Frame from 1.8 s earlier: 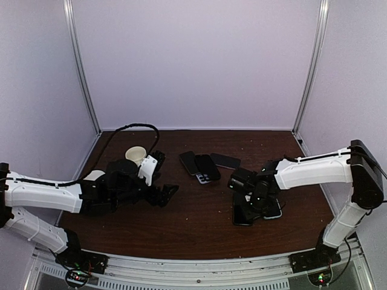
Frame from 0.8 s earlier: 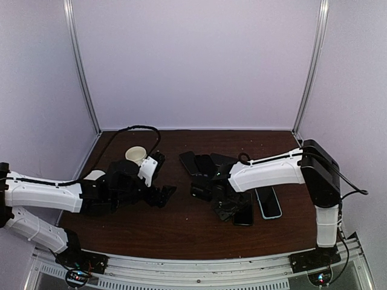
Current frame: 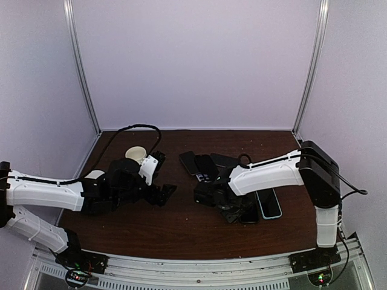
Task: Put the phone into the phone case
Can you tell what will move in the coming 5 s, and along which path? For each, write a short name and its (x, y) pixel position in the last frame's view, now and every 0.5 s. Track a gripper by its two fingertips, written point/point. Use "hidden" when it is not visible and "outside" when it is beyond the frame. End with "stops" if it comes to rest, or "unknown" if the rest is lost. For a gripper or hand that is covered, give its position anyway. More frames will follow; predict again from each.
black phone case: (207, 167) (207, 167) (207, 167) (207, 167) (207, 167) (207, 169) (203, 171) (198, 209) (195, 234) stops
left gripper: (177, 186)/(164, 184) (192, 182)/(186, 176) (211, 176)/(212, 165) (207, 174)/(209, 163) (204, 172)/(206, 162) (201, 172)/(204, 162) (196, 172)/(199, 167) (193, 204)/(197, 200) (192, 225)/(197, 222) (191, 222)/(201, 222) (190, 214)/(207, 215)
right gripper: (230, 222)/(235, 219) (245, 207)/(246, 203) (264, 188)/(262, 183) (265, 192)/(262, 187) (265, 196)/(263, 191) (265, 199)/(263, 194) (268, 198)/(265, 193) (267, 199)/(265, 194) (266, 200)/(264, 195) (265, 203)/(262, 198) (261, 205)/(258, 200)

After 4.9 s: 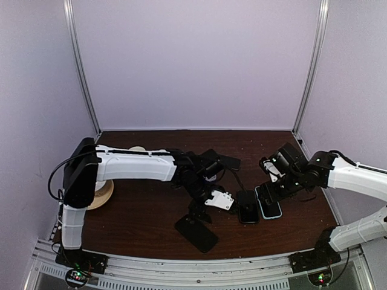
black phone case: (196, 233) (196, 233) (196, 233) (196, 233) (197, 231) (204, 218) (208, 214) stops
left gripper: (191, 220)/(211, 222) (185, 176)/(184, 170) (172, 173)/(166, 165) (158, 181)/(150, 173) (146, 187)/(138, 179) (146, 186)/(137, 178) (145, 185)/(136, 178) (145, 184)/(135, 178) (145, 188)/(138, 181) (146, 190)/(139, 183) (147, 192)/(141, 184)
right gripper: (264, 205)/(261, 200) (244, 203)/(239, 197) (226, 209)/(221, 203) (209, 217)/(203, 211) (197, 223)/(191, 215) (209, 214)/(206, 206) (213, 209)/(210, 202) (213, 205)/(210, 199) (222, 175)/(218, 166) (224, 167)/(221, 158) (223, 167)/(222, 158)

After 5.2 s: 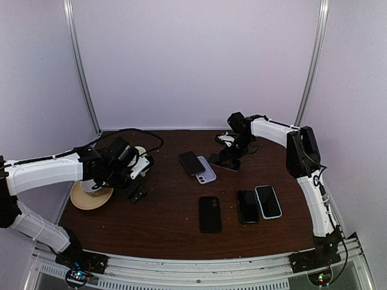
black phone case: (210, 214) (210, 214) (210, 214) (210, 214) (210, 214) (210, 214) (210, 214) (214, 214) (219, 214) stops
pink-edged phone: (224, 163) (228, 168) (235, 178) (235, 179) (234, 179) (236, 171) (238, 162) (245, 162) (247, 167) (228, 184) (218, 198)
left gripper: (148, 193)/(141, 185) (148, 193)/(141, 185) (148, 193)/(142, 185) (148, 193)/(142, 185) (149, 194)/(143, 185) (164, 207)/(159, 199) (179, 221)/(175, 212) (196, 227)/(193, 218) (205, 225)/(201, 216) (179, 200)/(172, 192) (158, 192)/(149, 186)
right gripper: (223, 167)/(223, 158) (225, 172)/(224, 162) (235, 183)/(231, 173) (230, 183)/(226, 173) (230, 185)/(227, 175) (233, 177)/(230, 169) (235, 169)/(232, 163) (241, 169)/(239, 163) (241, 174)/(240, 167) (222, 193)/(221, 186) (213, 210)/(213, 203)

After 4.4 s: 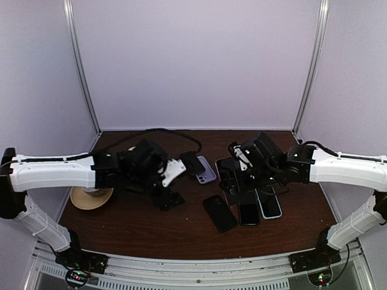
pink-edged phone: (230, 181) (220, 195) (216, 204) (221, 207) (222, 211) (223, 213) (224, 214) stops
left gripper: (184, 202)/(177, 193) (162, 194)/(154, 187) (149, 189)/(141, 184) stops
right gripper: (224, 190)/(223, 182) (215, 207)/(214, 200) (212, 217)/(212, 210) (218, 217)/(217, 210) (219, 221)/(217, 213) (218, 225)/(215, 217) (217, 227)/(214, 219) (217, 227)/(215, 219) (218, 227)/(215, 219) (217, 226)/(214, 218) (216, 229)/(213, 221)

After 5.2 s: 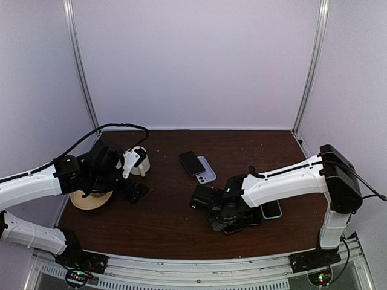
black phone case: (226, 214) (226, 214) (226, 214) (226, 214) (225, 216) (221, 214) (201, 199) (187, 182) (181, 174) stops
pink-edged phone: (226, 214) (226, 214) (226, 214) (226, 214) (225, 215) (221, 213) (201, 198) (187, 182) (181, 173) stops
left gripper: (149, 190)/(141, 184) (148, 189)/(141, 182) (148, 188)/(140, 182) (149, 190)/(141, 183) (149, 190)/(141, 183) (149, 189)/(141, 182) (151, 180)/(144, 175) (160, 176)/(156, 170) (166, 174)/(163, 168) (166, 176)/(163, 169) (169, 180)/(169, 174)
right gripper: (216, 231)/(213, 224) (218, 229)/(215, 222) (217, 221)/(214, 211) (216, 226)/(211, 212) (217, 227)/(212, 213) (215, 227)/(211, 213) (201, 215)/(201, 204) (186, 200)/(190, 191) (180, 193)/(185, 184) stops

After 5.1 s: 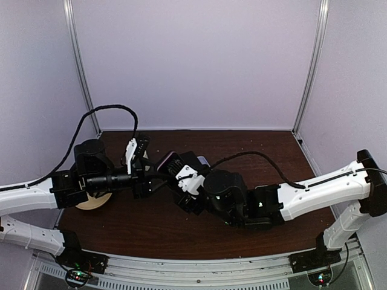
black phone case: (181, 175) (180, 171) (181, 170) (189, 206) (195, 226) (197, 227) (199, 227) (203, 231) (204, 230) (201, 228) (202, 215)
pink-edged phone: (181, 175) (180, 170) (181, 169) (189, 206) (195, 226) (197, 227) (199, 227) (203, 231) (204, 230) (201, 228) (202, 215)
left gripper: (170, 180)/(170, 175) (172, 179)/(170, 173) (171, 175)/(170, 171) (183, 208)/(181, 203) (192, 225)/(190, 220) (194, 227)/(191, 223) (194, 229)/(192, 224) (199, 233)/(197, 226) (199, 232)/(197, 226) (197, 229)/(194, 224) (198, 217)/(195, 211)
right gripper: (180, 194)/(186, 185) (180, 190)/(186, 182) (180, 189)/(187, 181) (193, 210)/(197, 205) (196, 222)/(199, 219) (194, 222)/(197, 218) (194, 223)/(196, 218) (197, 229)/(200, 224) (197, 227)/(201, 223) (210, 226)/(213, 220) (214, 217)/(219, 203)

